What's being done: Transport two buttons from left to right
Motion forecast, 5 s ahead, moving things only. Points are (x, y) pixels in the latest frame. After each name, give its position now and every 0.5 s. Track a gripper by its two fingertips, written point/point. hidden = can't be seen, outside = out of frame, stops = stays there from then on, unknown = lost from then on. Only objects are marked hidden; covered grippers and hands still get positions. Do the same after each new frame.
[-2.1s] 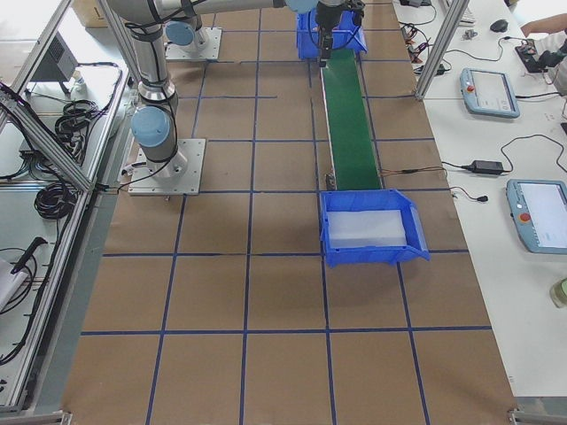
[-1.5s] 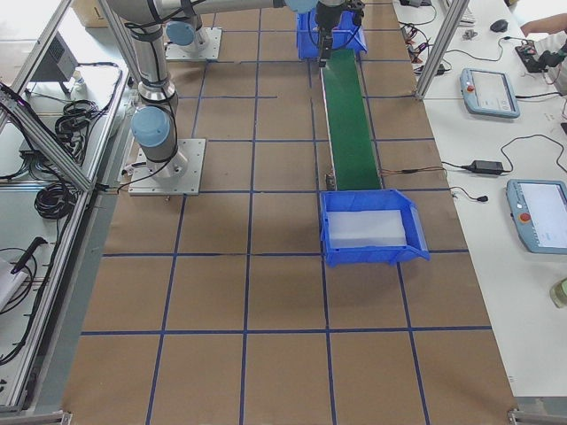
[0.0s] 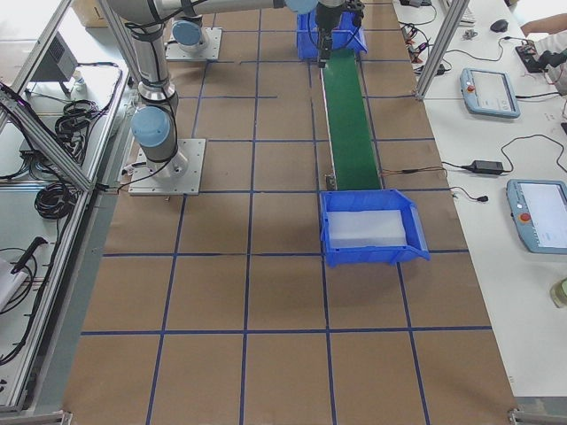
robot's left gripper: (332, 9)/(323, 18) (326, 22)/(315, 29) (323, 32)/(313, 38) (323, 35)/(316, 39) (335, 19)/(331, 23) (345, 18)/(344, 23) (339, 48)/(340, 54) (338, 58)/(340, 64) (339, 52)/(342, 62) (340, 16)/(343, 26) (341, 8)/(334, 16)

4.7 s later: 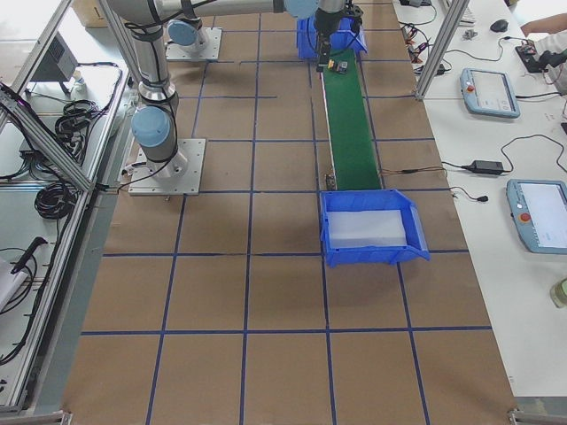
yellow-capped push button: (338, 66) (338, 68) (338, 70) (338, 72) (338, 74) (338, 76) (339, 79) (339, 81) (340, 82) stops
robot's left gripper: (340, 9)/(339, 19) (342, 10)/(332, 16) (345, 24)/(330, 27) (345, 36)/(330, 39) (342, 37)/(333, 39) (342, 16)/(337, 19) (341, 12)/(340, 17) (341, 30)/(341, 36) (344, 47)/(345, 52) (339, 49)/(339, 56) (339, 37)/(340, 49)

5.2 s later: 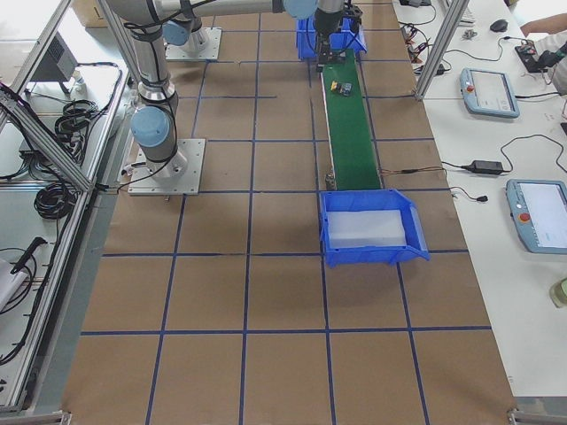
yellow-capped push button: (341, 88) (342, 90) (342, 92) (342, 95) (343, 97) (343, 100) (343, 102) (344, 105) (344, 107) (344, 110) (345, 112)
red-capped push button: (337, 57) (337, 59) (337, 60) (337, 62) (337, 64) (338, 66) (338, 68) (338, 71) hidden hidden hidden
robot's left gripper: (338, 21)/(339, 34) outside/(319, 7) outside/(312, 6) stops
robot's right gripper: (318, 54)/(319, 71) (318, 54)/(319, 71) (318, 54)/(319, 71) (318, 54)/(319, 71) (318, 54)/(319, 71) (317, 58)/(318, 76) (321, 64)/(321, 82) (335, 68)/(335, 86) (354, 87)/(356, 105) (360, 94)/(363, 110) (354, 96)/(357, 113)

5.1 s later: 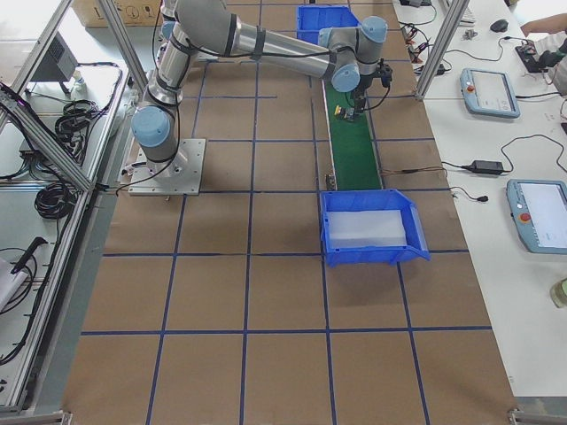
yellow-capped push button: (345, 112) (345, 115) (345, 117) (346, 119) (350, 119) (359, 115) (365, 135) (369, 166) (371, 196) (369, 214) (364, 222)
robot's right gripper: (353, 98)/(355, 115) (350, 106)/(352, 122) (351, 107)/(352, 123) (348, 112)/(349, 125) (350, 118)/(351, 124) (361, 109)/(364, 116) (367, 128)/(373, 135) (372, 162)/(379, 170) (373, 190)/(379, 199) (369, 211)/(375, 220) (367, 213)/(375, 225)

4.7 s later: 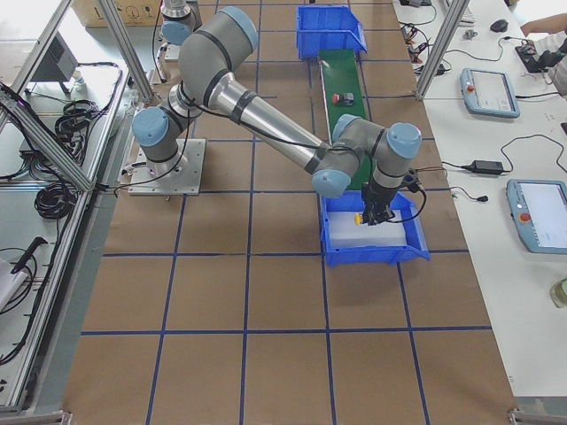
yellow-capped push button: (367, 219) (362, 224) (358, 230) stops
red-capped push button: (343, 98) (343, 101) (344, 104) (344, 106) (345, 108) (345, 111) (346, 113) (346, 115) (346, 117) (352, 122) (359, 128)
robot's right gripper: (367, 214)/(373, 224) (369, 204)/(380, 222) (374, 150)/(390, 170) (369, 108)/(383, 124) (355, 99)/(365, 115) (351, 101)/(358, 117) (354, 102)/(358, 118) (354, 105)/(357, 121) (352, 107)/(354, 122) (351, 114)/(353, 121) (360, 110)/(362, 117)

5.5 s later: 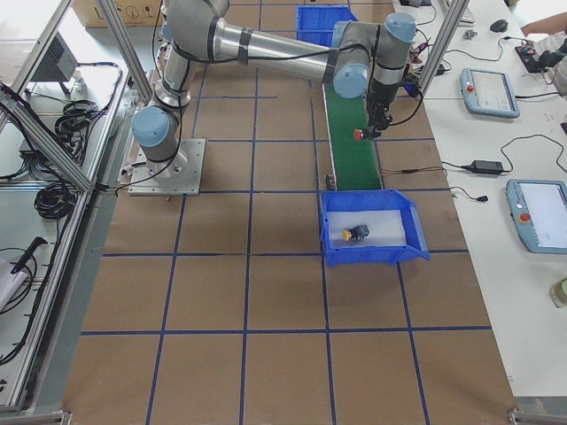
red-capped push button: (366, 134) (376, 160) (384, 186) (383, 206) (383, 217) (383, 222) (382, 226) stops
robot's right gripper: (371, 128)/(375, 136) (384, 157)/(390, 165) (390, 180)/(396, 189) (387, 202)/(392, 212) (388, 211)/(393, 221) (387, 216)/(392, 226) (385, 221)/(389, 230) (385, 214)/(393, 232) (383, 194)/(393, 216) (374, 141)/(384, 162) (353, 84)/(360, 103)

